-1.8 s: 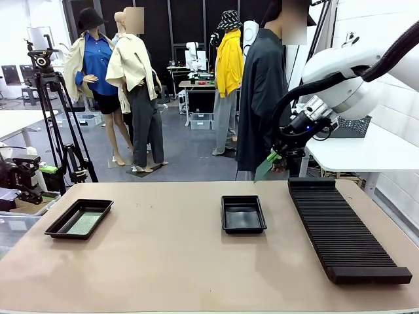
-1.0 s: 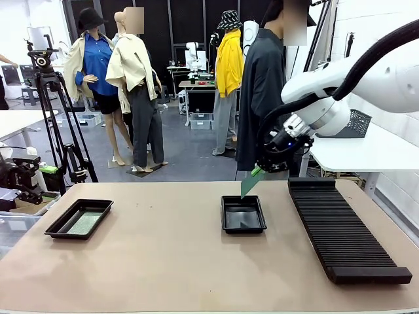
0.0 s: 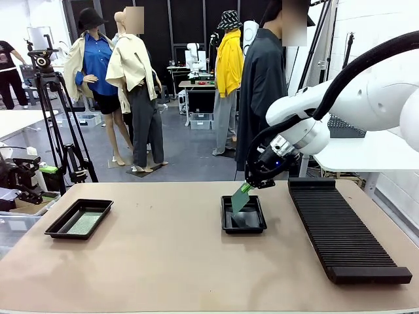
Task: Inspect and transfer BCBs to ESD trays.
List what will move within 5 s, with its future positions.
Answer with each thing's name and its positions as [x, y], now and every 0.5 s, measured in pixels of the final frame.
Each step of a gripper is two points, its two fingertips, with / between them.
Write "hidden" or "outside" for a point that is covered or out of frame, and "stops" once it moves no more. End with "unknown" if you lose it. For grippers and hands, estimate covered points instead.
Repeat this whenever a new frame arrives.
green circuit board: [240, 200] [239, 203] [239, 204] [240, 216] stops
robot's right gripper: [244, 191]/[243, 191] [243, 194]/[243, 193] [242, 193]/[241, 193] [246, 195]/[240, 191] [257, 195]/[242, 184] [269, 190]/[248, 180] [269, 190]/[248, 180] [269, 190]/[248, 180] [271, 189]/[250, 179] [291, 183]/[274, 169] [313, 181]/[303, 161]

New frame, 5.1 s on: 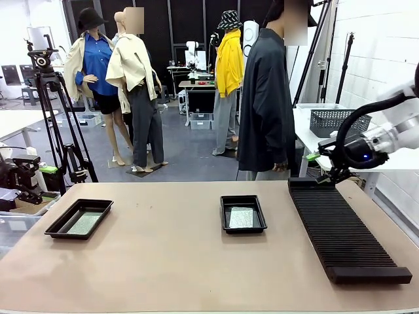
robot's left gripper: [55, 172]/[57, 196] [55, 172]/[57, 196] [59, 169]/[61, 193] [85, 157]/[83, 181] [124, 153]/[118, 175] [157, 148]/[147, 168] [185, 159]/[169, 176] [206, 176]/[187, 190] [220, 186]/[198, 196] [229, 197]/[206, 204] [235, 205]/[212, 210]
robot's right gripper: [317, 181]/[308, 160] [324, 185]/[318, 161] stops

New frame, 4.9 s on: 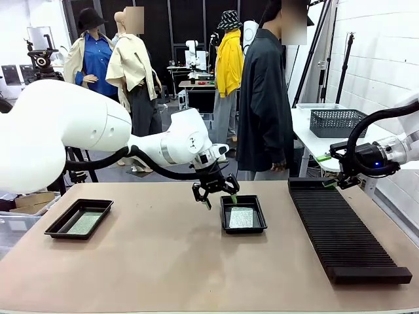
green circuit board: [241, 218] [241, 218] [241, 218] [241, 218] [241, 218] [240, 217] [240, 218] [240, 218] [235, 220] [225, 221] [213, 223]
black plastic tray: [242, 215] [242, 215] [242, 215] [242, 215] [242, 215] [241, 215] [240, 215] [240, 215] [236, 216] [226, 219] [212, 220]
robot's left gripper: [235, 203]/[211, 208] [238, 211]/[214, 215] [239, 211]/[215, 215] [239, 211]/[215, 215] [233, 212]/[215, 215] [225, 214]/[218, 215] [223, 216]/[222, 216] [223, 215]/[222, 215] [220, 215]/[219, 215] [208, 218]/[207, 218] [196, 220]/[195, 220]

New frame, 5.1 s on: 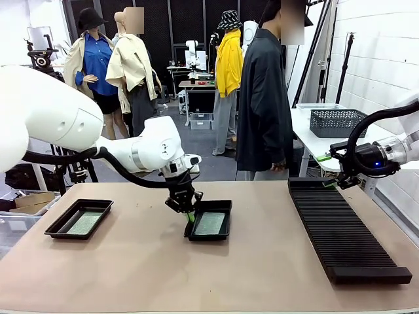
green circuit board: [210, 224] [189, 223] [172, 224] [153, 224] [143, 225] [135, 226] stops
black plastic tray: [209, 220] [191, 220] [175, 220] [156, 220] [145, 222] [136, 222] stops
robot's left gripper: [193, 220]/[192, 221] [174, 222]/[174, 222] [160, 220]/[159, 221] [139, 219]/[138, 220] [126, 221]/[125, 221] [119, 221]/[118, 221] [120, 221]/[115, 222] [127, 213]/[110, 214] [130, 209]/[105, 212] stops

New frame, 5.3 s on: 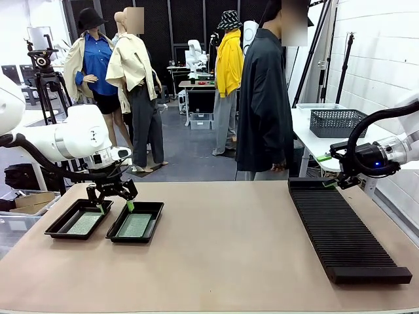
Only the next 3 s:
robot's left gripper: [130, 210]/[106, 212] [131, 209]/[106, 212] [121, 187]/[103, 198] [98, 174]/[89, 193] [85, 168]/[81, 192] stops

